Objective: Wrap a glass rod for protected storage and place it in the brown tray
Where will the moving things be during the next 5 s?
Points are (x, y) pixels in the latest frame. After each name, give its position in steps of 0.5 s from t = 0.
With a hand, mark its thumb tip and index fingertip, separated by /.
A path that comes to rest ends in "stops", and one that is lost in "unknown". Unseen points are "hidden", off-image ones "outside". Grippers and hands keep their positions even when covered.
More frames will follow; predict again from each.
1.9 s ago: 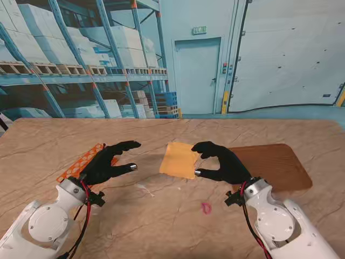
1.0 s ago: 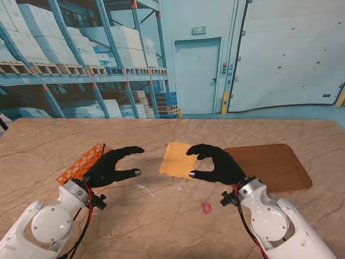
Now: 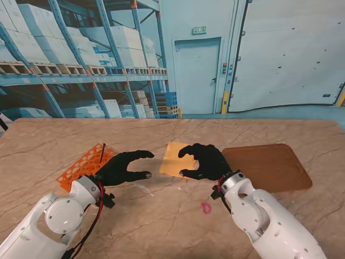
yellow-orange cloth: (180, 160) (180, 160) (180, 160) (180, 160) (180, 161) (180, 162) (180, 163) (178, 166) (174, 170) (171, 177) (169, 183)
left hand: (150, 175)/(153, 156) (147, 173)/(149, 154) (141, 170)/(143, 151) stops
right hand: (181, 173)/(180, 156) (177, 174)/(177, 162) (178, 179)/(177, 168) (177, 178)/(175, 166) (177, 177)/(173, 165) (176, 175)/(172, 165) (176, 175)/(171, 168) (174, 176)/(170, 170) (169, 179)/(166, 174) (166, 184)/(162, 179) (165, 190)/(161, 186)

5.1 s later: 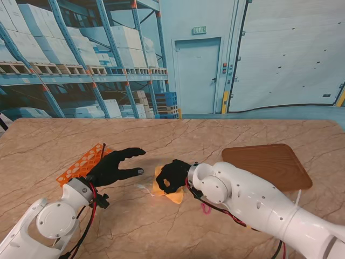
yellow-orange cloth: (169, 184) (168, 189) stops
left hand: (143, 171)/(144, 153) (143, 172)/(145, 153) (143, 172)/(145, 153) (141, 171)/(143, 152) (138, 169)/(140, 148) (135, 166)/(136, 144) (123, 165)/(123, 142) (104, 163)/(103, 141) (99, 161)/(98, 140) (101, 160)/(99, 141) (104, 159)/(104, 143)
right hand: (165, 191)/(161, 187) (165, 196)/(161, 193) (162, 191)/(157, 183) (164, 177)/(160, 162) (172, 177)/(167, 159) (179, 178)/(175, 156) (181, 179)/(177, 156) (179, 181)/(176, 157) (177, 184)/(174, 159) stops

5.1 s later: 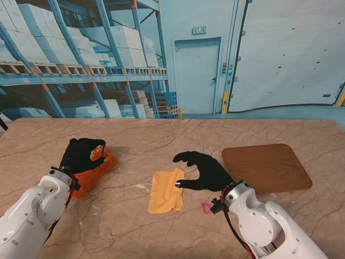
left hand: (105, 159)/(105, 143) (105, 160)/(104, 149) (103, 159)/(104, 151) stops

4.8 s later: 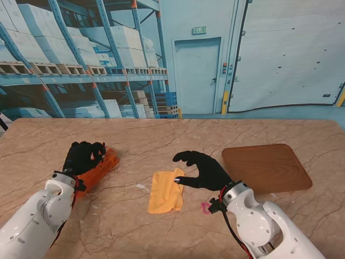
dark blue glass rod: (103, 154) (102, 153) (100, 152) (103, 152) (107, 153) (114, 154) (126, 160) (138, 168) (148, 172) (155, 177) (161, 179)
left hand: (103, 156)/(104, 153) (102, 155)/(103, 152) (101, 154)/(101, 151) (103, 154)/(104, 151) (107, 155)/(108, 151) (114, 156)/(116, 152) (126, 162)/(128, 158) (136, 170)/(139, 166) (146, 173)/(149, 169) (154, 178)/(157, 174) (160, 180)/(163, 176)
right hand: (175, 180)/(174, 160) (175, 180)/(174, 160) (175, 180)/(174, 160) (176, 179)/(175, 159) (177, 178)/(176, 158) (181, 176)/(179, 156) (187, 173)/(184, 153) (194, 170)/(192, 150) (197, 170)/(195, 149) stops

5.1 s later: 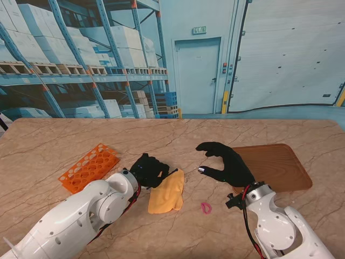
dark blue glass rod: (162, 179) (165, 185) (167, 187) (168, 187) (170, 187) (171, 190) stops
left hand: (161, 181)/(164, 176) (164, 186)/(168, 182) (164, 188)/(169, 183) (165, 189)/(170, 183) (167, 189)/(172, 183) (168, 190)/(173, 182) (165, 191)/(164, 185) (158, 201)/(157, 195) (152, 207)/(152, 200) (151, 207)/(151, 200) (151, 208)/(150, 201)
right hand: (199, 169)/(197, 149) (200, 169)/(198, 149) (201, 168)/(198, 149) (201, 168)/(198, 149) (201, 168)/(198, 149) (201, 167)/(199, 148) (196, 174)/(191, 156) (184, 194)/(178, 178) (182, 210)/(176, 199) (183, 215)/(177, 204) (182, 212)/(175, 200)

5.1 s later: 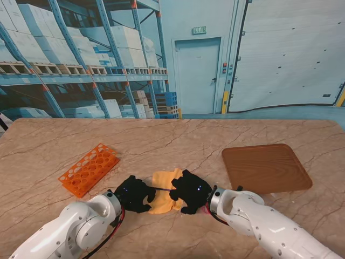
yellow-orange cloth: (167, 192) (167, 192) (167, 192) (167, 191) (167, 189) (168, 186) (168, 184) stops
left hand: (150, 208)/(149, 201) (150, 206)/(149, 200) (149, 204)/(148, 198) (155, 202)/(154, 195) (163, 201)/(160, 192) (166, 202)/(161, 190) (164, 198)/(161, 184) (162, 195)/(160, 182) (163, 187)/(162, 177) (162, 181)/(165, 171) (161, 179)/(163, 165)
right hand: (182, 211)/(175, 199) (181, 208)/(175, 199) (180, 204)/(175, 200) (180, 200)/(176, 196) (180, 195)/(177, 191) (182, 190)/(180, 185) (183, 186)/(181, 181) (185, 185)/(182, 179) (185, 185)/(184, 178) (183, 184)/(185, 174) (181, 183)/(181, 167)

